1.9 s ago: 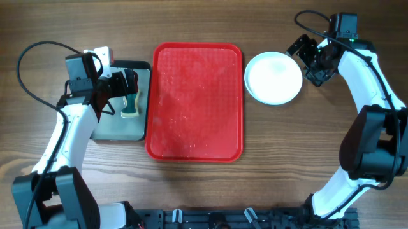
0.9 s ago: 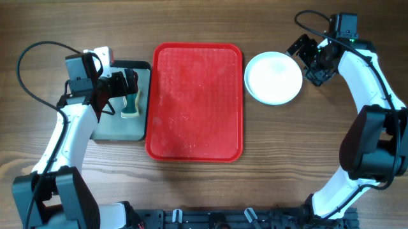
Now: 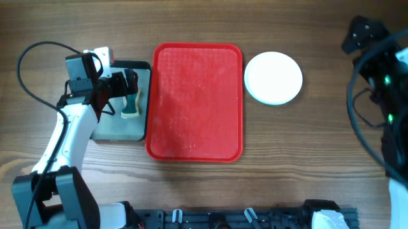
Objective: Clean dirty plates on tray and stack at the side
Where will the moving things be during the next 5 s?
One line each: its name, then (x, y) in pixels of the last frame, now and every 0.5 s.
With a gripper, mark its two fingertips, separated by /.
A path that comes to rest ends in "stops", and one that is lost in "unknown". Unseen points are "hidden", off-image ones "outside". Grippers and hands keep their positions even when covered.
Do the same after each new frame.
robot's left gripper: (108, 79)/(136, 75) (108, 79)/(137, 76) (108, 79)/(137, 75) (108, 79)/(136, 76) (108, 79)/(137, 76) (108, 79)/(137, 76) (108, 79)/(137, 76) (108, 79)/(136, 76) (108, 79)/(137, 76) (97, 69)/(130, 67) (73, 63)/(116, 64)
robot's right gripper: (361, 18)/(386, 46) (389, 33)/outside (348, 87)/(395, 89) (315, 108)/(353, 107) (298, 112)/(333, 110) (286, 118)/(321, 114) stops

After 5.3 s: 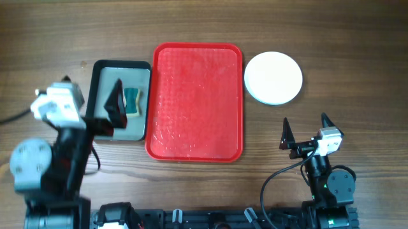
robot's left gripper: (73, 77)/(120, 82) (76, 125)/(125, 133) (86, 138)/(131, 145) (72, 122)/(124, 130) (82, 112)/(130, 121) (90, 112)/(135, 120) (97, 110)/(139, 118) (113, 115)/(148, 121) (116, 118)/(150, 124) stops

